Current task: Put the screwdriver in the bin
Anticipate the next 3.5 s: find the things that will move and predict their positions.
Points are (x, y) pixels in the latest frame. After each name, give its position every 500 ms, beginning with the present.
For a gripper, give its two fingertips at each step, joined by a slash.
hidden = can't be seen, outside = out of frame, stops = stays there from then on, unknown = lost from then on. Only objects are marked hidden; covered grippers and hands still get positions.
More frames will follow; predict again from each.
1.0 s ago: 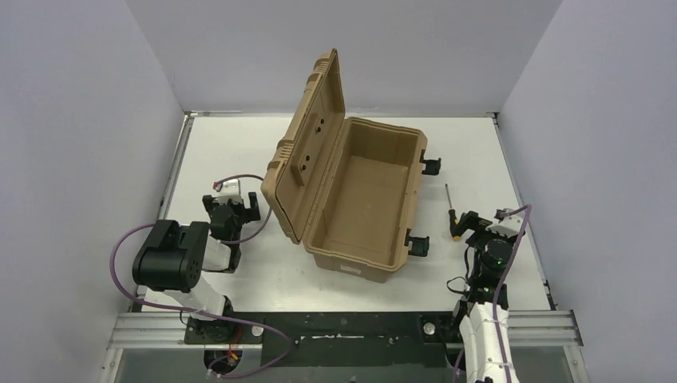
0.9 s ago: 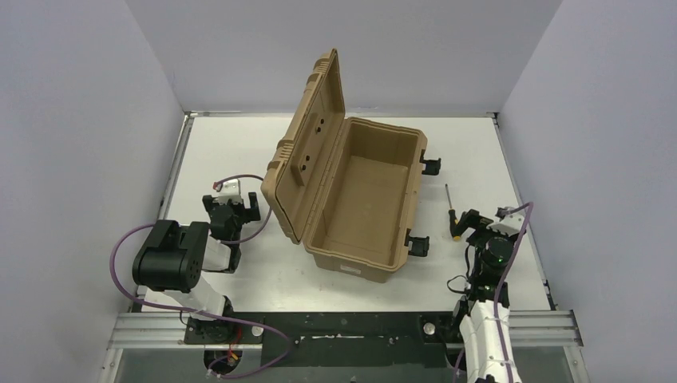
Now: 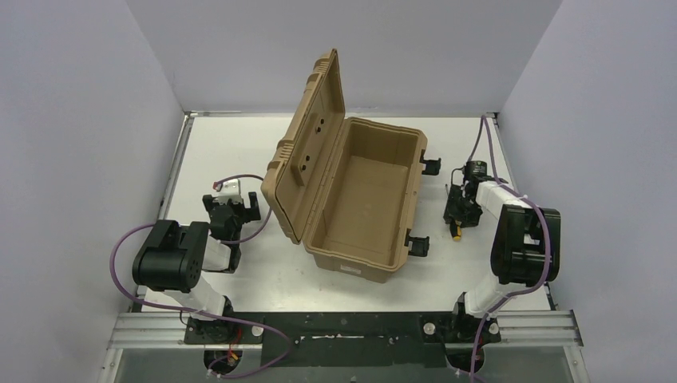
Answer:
black and yellow screwdriver: (452, 213) (466, 176) (386, 129) (360, 202) stops
right gripper: (449, 221)/(461, 222) (461, 186)/(471, 190) (381, 148)/(390, 151) (357, 211)/(366, 212) (357, 211)/(370, 211) (349, 177)/(379, 179) (415, 157)/(455, 162) (444, 204)/(487, 211)

